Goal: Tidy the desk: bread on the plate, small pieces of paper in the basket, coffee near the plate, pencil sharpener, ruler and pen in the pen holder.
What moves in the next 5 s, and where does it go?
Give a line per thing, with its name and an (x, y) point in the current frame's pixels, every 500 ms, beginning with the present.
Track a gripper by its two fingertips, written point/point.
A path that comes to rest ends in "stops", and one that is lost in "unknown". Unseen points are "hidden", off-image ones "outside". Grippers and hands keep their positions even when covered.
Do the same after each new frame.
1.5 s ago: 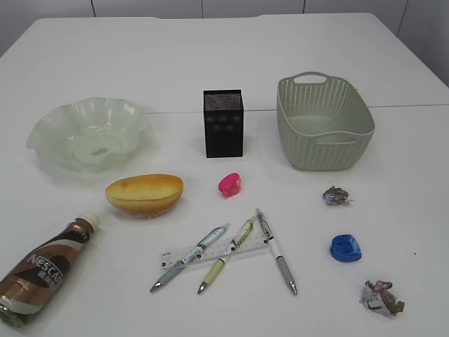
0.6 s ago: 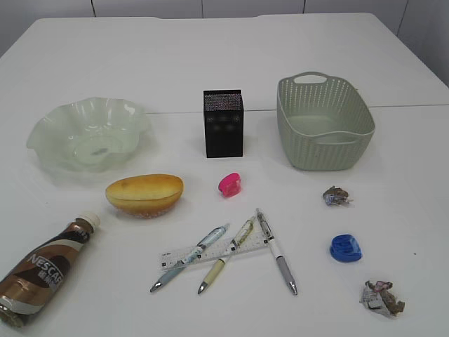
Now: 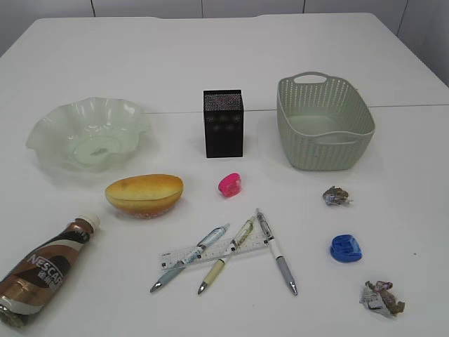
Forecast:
oval bread roll: (144, 195) (144, 195) (144, 195) (144, 195) (144, 195) (144, 195) (144, 195) (144, 195) (145, 196) (151, 193) (165, 182)
robot's left gripper: outside outside outside outside outside/(21, 44) (111, 112)/(134, 128) (130, 143)/(147, 162) (134, 168)/(147, 188) (136, 178)/(147, 199) (137, 187)/(145, 199) (153, 181)/(160, 185)

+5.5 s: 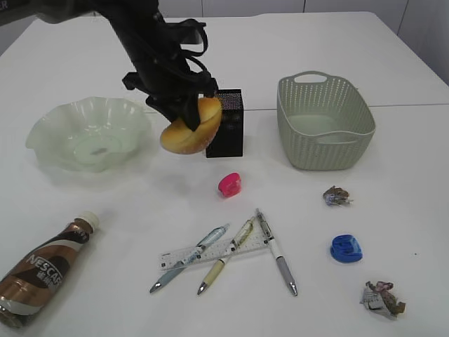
oval bread roll: (192, 126) (136, 98) (68, 91) (81, 108) (93, 136) (85, 130) stops
robot's left gripper: (186, 123)/(194, 124) (133, 97)/(142, 97) (64, 89)/(75, 88) (64, 101)/(94, 97) (64, 98)/(96, 93) (7, 42)/(41, 40) outside outside stops
robot's right gripper: outside outside outside outside outside outside outside (435, 291)/outside (393, 291)/(438, 286) (377, 288)/(412, 285) (355, 294)/(387, 286)

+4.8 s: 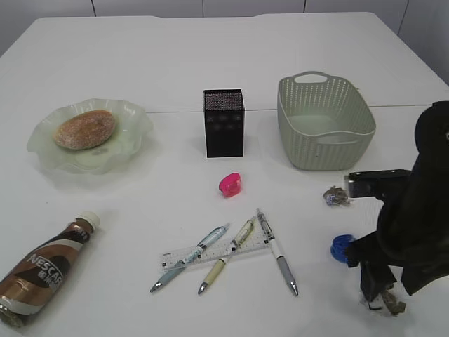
larger crumpled paper: (382, 298) (382, 298) (382, 298) (382, 298) (385, 298) (390, 274) (380, 217) (357, 150) (335, 83) (306, 123) (304, 128)
robot's right gripper: (371, 297)/(405, 292) (369, 292)/(400, 281) (371, 298)/(403, 287) (371, 311)/(402, 300) (374, 298)/(383, 295) (392, 303)/(392, 303) (372, 154)/(372, 154) (345, 58)/(345, 58) (333, 89)/(333, 88) (307, 101)/(327, 98) (313, 90)/(341, 86)

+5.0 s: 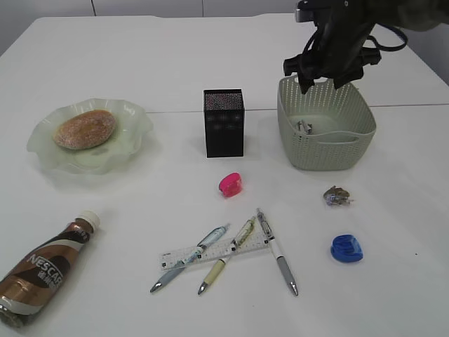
robot's right gripper: (313, 90)/(341, 86) (329, 88)/(359, 83) (358, 78)/(394, 72) (353, 108)/(388, 103) (333, 168)/(364, 163) (323, 180)/(353, 178) (320, 183)/(349, 182) (320, 193)/(348, 190) (323, 191)/(351, 188) (330, 190)/(358, 187) (327, 192)/(355, 189)

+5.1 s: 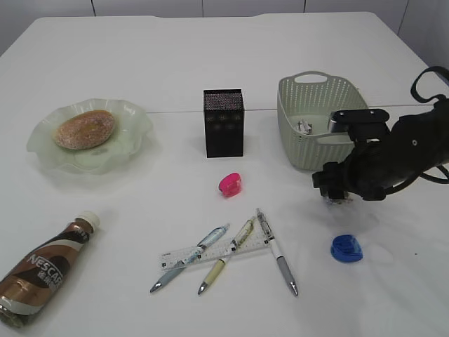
smaller crumpled paper: (337, 196) (342, 197) (351, 198) (374, 174) (392, 150) hidden hidden hidden hidden hidden hidden
robot's left gripper: outside outside outside outside outside outside outside outside outside outside/(31, 187) (28, 211)/(64, 220)
robot's right gripper: (327, 192)/(354, 190) (328, 197)/(352, 195) (343, 196)/(344, 196) (377, 196)/(378, 196) (377, 82)/(377, 82) (331, 72)/(335, 72) (326, 99)/(353, 95) (319, 117)/(349, 115) (316, 99)/(346, 98) (341, 72)/(375, 72) (381, 112)/(422, 113)

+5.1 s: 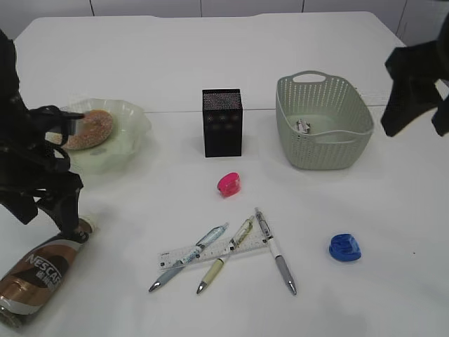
brown Nescafe coffee bottle: (44, 271) (44, 271) (44, 271) (41, 267) (33, 233) (25, 145) (26, 137) (48, 155) (59, 154) (64, 166) (65, 168)
robot's left gripper: (33, 219)/(68, 228) (46, 244)/(79, 254) (50, 254)/(73, 261) (55, 256)/(70, 261) (40, 211)/(57, 215) (21, 106)/(39, 107) (18, 117)/(36, 115) (45, 140)/(61, 138) (56, 137)/(72, 136) (63, 151)/(79, 151) (65, 153)/(80, 153)
robot's right gripper: (395, 131)/(438, 131) (425, 141)/outside (427, 138)/outside (427, 138)/outside (427, 139)/outside (426, 139)/outside (445, 127)/outside (448, 126)/outside stops

